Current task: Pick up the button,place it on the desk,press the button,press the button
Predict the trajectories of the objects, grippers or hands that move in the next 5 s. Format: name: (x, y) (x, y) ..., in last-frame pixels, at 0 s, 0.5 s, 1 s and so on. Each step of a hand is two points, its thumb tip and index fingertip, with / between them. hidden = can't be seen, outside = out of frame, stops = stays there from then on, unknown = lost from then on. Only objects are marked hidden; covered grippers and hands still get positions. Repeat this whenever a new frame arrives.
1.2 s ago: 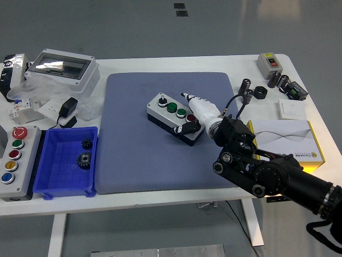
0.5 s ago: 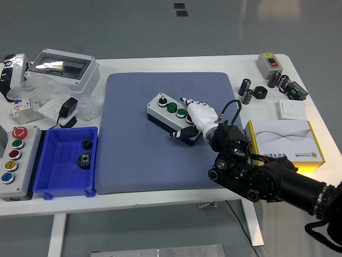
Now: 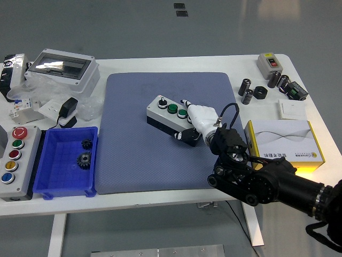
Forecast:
grey four-button control box: (176, 120) (175, 121) (175, 130) (187, 143) (192, 145) (192, 144) (191, 143) (192, 143) (193, 142) (191, 145) (192, 145)
white and black robot hand: (175, 136)/(181, 101) (177, 137)/(180, 104) (183, 148)/(175, 111) (195, 159)/(182, 126) (196, 160)/(186, 127) (198, 160)/(186, 125) (200, 158)/(186, 124) (201, 157)/(186, 124) (203, 156)/(187, 124) (198, 156)/(185, 126) (203, 151)/(189, 119)

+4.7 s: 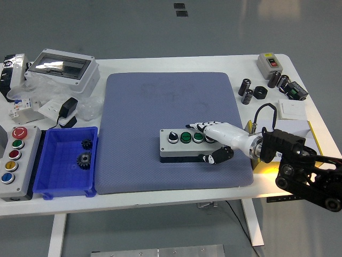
white and black robot hand: (199, 156)/(186, 126) (205, 147)/(191, 115) (231, 145)/(214, 113) (232, 145)/(213, 123) (227, 148)/(210, 132) (225, 146)/(212, 130) (225, 119)/(211, 102) (229, 79)/(223, 59) (247, 78)/(251, 51) (263, 91)/(266, 64) (271, 95)/(271, 68)

